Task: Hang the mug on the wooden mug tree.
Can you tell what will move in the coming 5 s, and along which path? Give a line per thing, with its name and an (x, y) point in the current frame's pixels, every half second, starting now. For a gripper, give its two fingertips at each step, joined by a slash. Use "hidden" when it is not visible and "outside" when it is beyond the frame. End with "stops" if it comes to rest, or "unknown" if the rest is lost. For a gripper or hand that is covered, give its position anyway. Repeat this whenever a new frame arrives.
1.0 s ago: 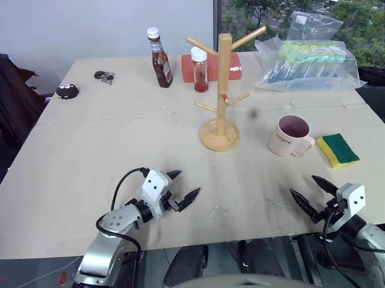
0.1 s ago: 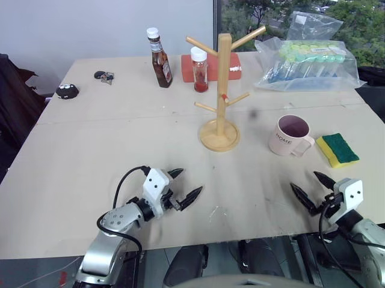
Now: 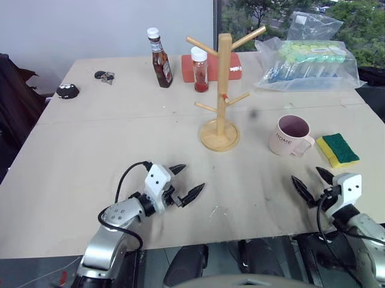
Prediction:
pink HOME mug: (290, 136) (288, 135) (287, 138) (284, 138) (283, 138) (286, 140) (286, 140) (254, 131) (229, 126) (225, 125) (221, 124)
left gripper: (186, 164)/(205, 183) (208, 149)/(223, 175) (217, 141)/(231, 170) (216, 139)/(230, 167) (216, 137)/(230, 166) (216, 131)/(232, 159) (188, 110)/(212, 130) (185, 116)/(206, 138) (180, 114)/(202, 133) (172, 117)/(192, 137) (165, 120)/(182, 141)
right gripper: (291, 175)/(316, 167) (294, 157)/(321, 156) (299, 147)/(310, 146) (296, 142)/(302, 140) (293, 140)/(300, 135) (291, 149)/(297, 145) (294, 138)/(298, 130) (266, 119)/(268, 110) (240, 113)/(242, 105) (235, 112)/(238, 104) (229, 111)/(233, 104)

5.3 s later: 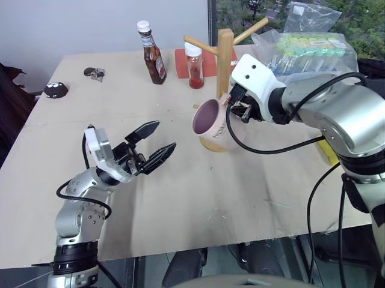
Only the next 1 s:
left gripper: (160, 121)/(176, 143) (162, 119)/(179, 141) (177, 156)/(196, 174)
right gripper: (226, 111)/(230, 103) (247, 118)/(263, 96) (272, 158)/(290, 142)

